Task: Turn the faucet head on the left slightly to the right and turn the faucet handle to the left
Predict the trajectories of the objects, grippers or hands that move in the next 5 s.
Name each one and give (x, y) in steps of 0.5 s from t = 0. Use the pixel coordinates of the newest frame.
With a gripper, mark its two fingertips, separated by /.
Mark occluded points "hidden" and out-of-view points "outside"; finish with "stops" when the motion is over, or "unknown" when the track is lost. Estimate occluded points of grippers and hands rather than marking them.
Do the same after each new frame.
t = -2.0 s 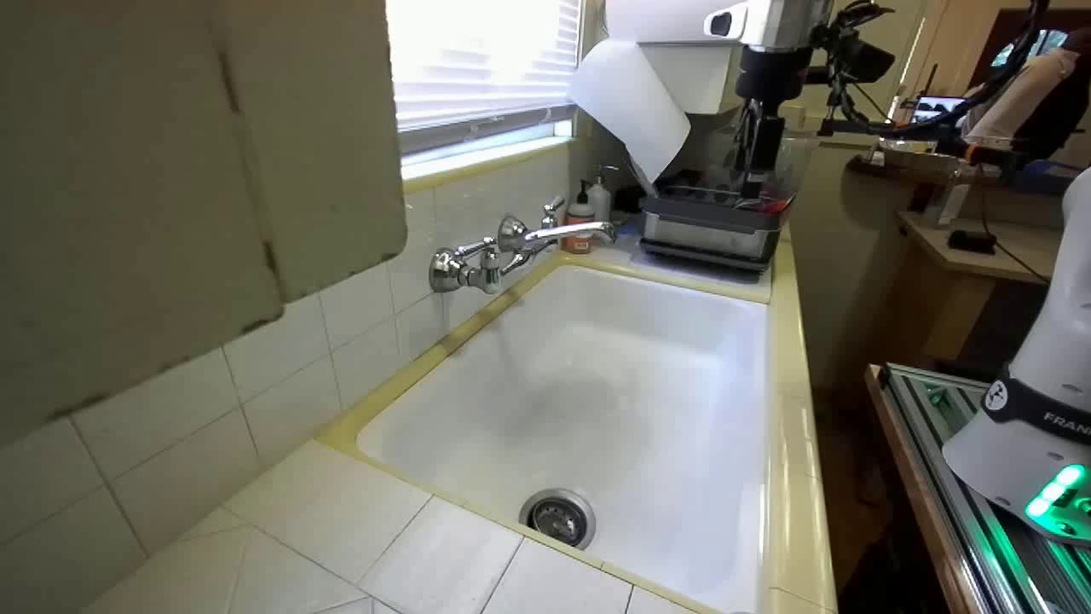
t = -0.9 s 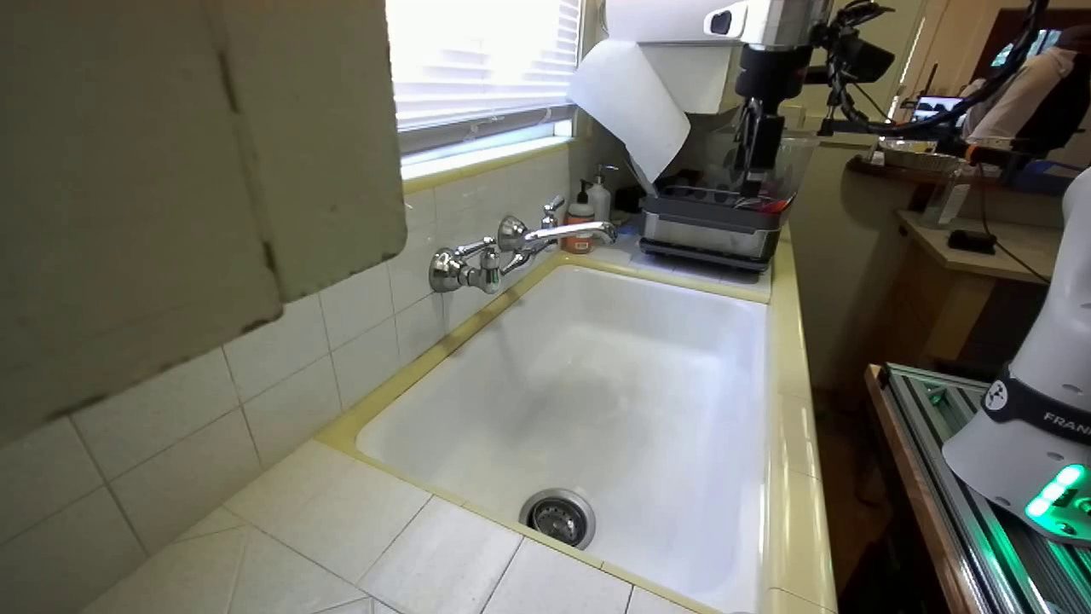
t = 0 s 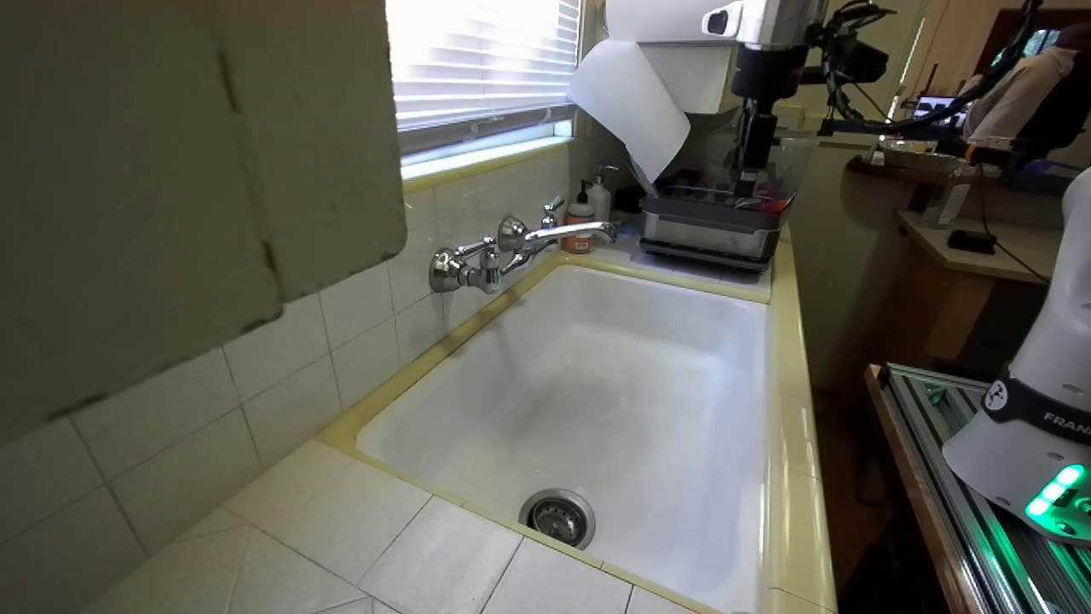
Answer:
gripper: (737, 171)/(741, 196) (667, 189)/(654, 207) (614, 210)/(592, 228) (610, 209)/(582, 223) (570, 213)/(530, 220) (529, 226)/(482, 227) (507, 238)/(454, 235) (496, 247)/(439, 242) (488, 258)/(450, 255) stops

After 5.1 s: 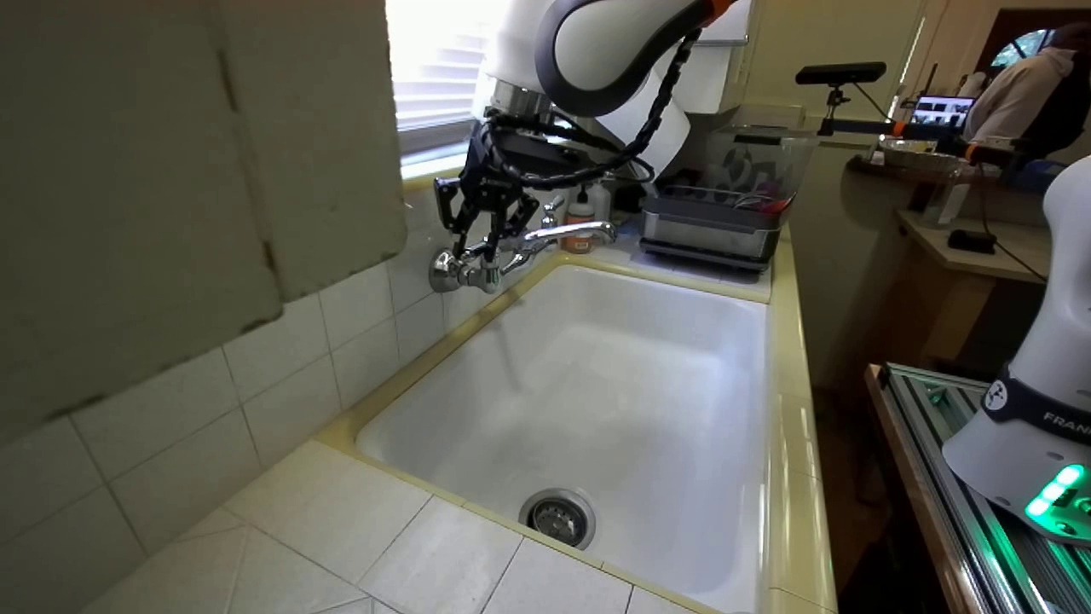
gripper: (485, 259)/(459, 257) (489, 259)/(465, 259) (492, 259)/(471, 260) (505, 260)/(469, 262) (518, 248)/(464, 252) (532, 218)/(479, 219) (565, 186)/(516, 183) (597, 179)/(558, 178) (619, 191)/(589, 196) (614, 207)/(590, 216) (596, 219)/(574, 228)

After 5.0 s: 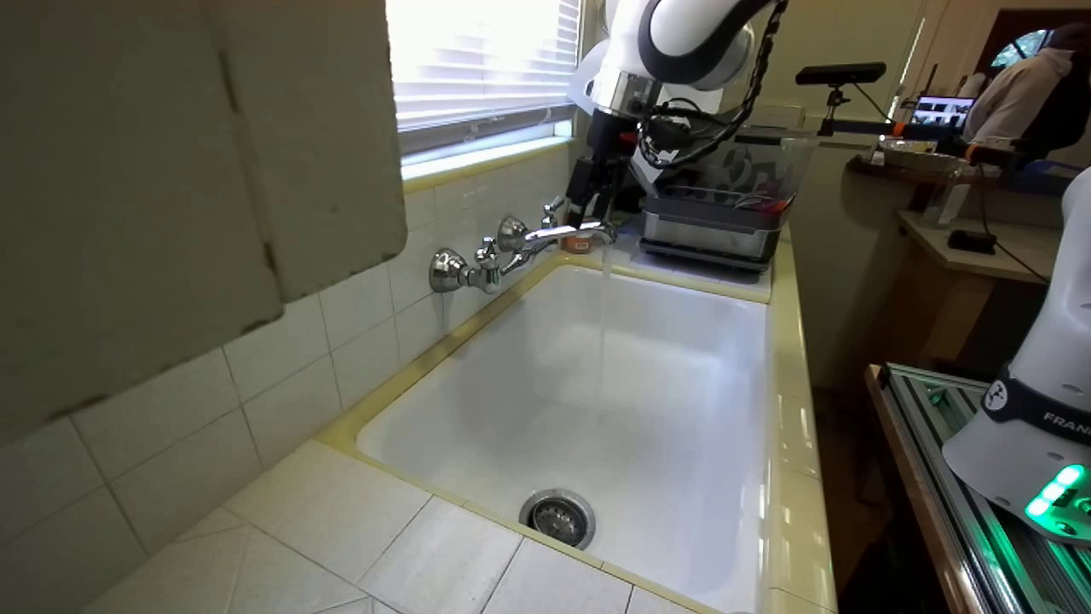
gripper: (596, 219)/(574, 228) (583, 237)/(574, 241) (582, 237)/(576, 241) (581, 239)/(574, 242) (575, 246)/(567, 249) (560, 264)/(552, 268) (561, 259)/(540, 269) (559, 263)/(543, 269) (549, 272)/(549, 272) (541, 277)/(541, 277) (539, 278)/(538, 278)

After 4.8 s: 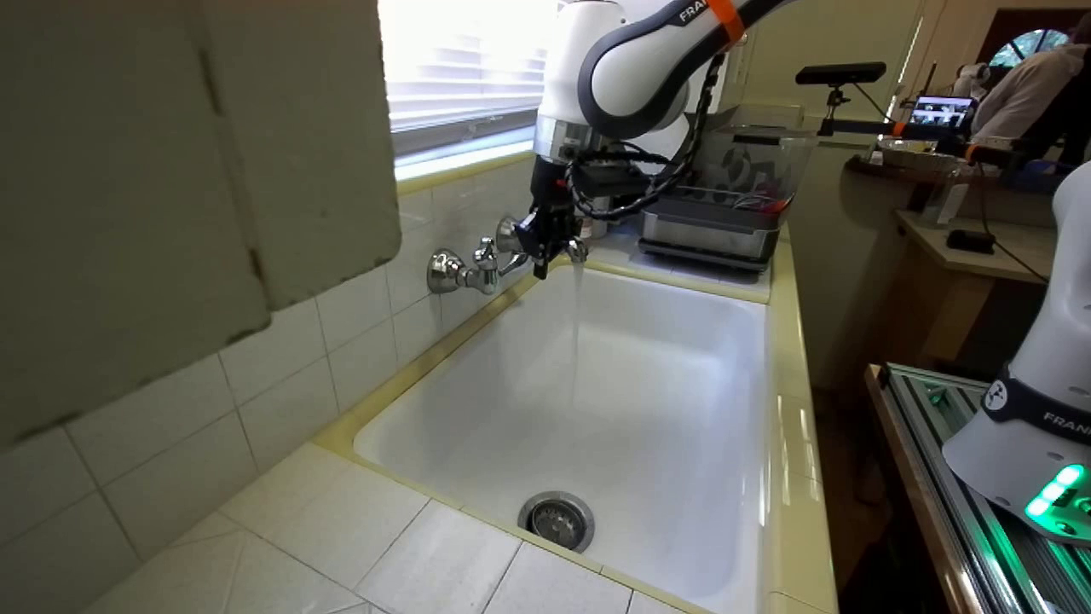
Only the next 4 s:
gripper: (539, 278)/(539, 278) (541, 277)/(531, 280) (549, 268)/(518, 279) (553, 262)/(516, 276) (559, 252)/(521, 266) (551, 199)/(509, 205) (558, 160)/(513, 158) (612, 152)/(569, 157) (631, 147)/(592, 155)

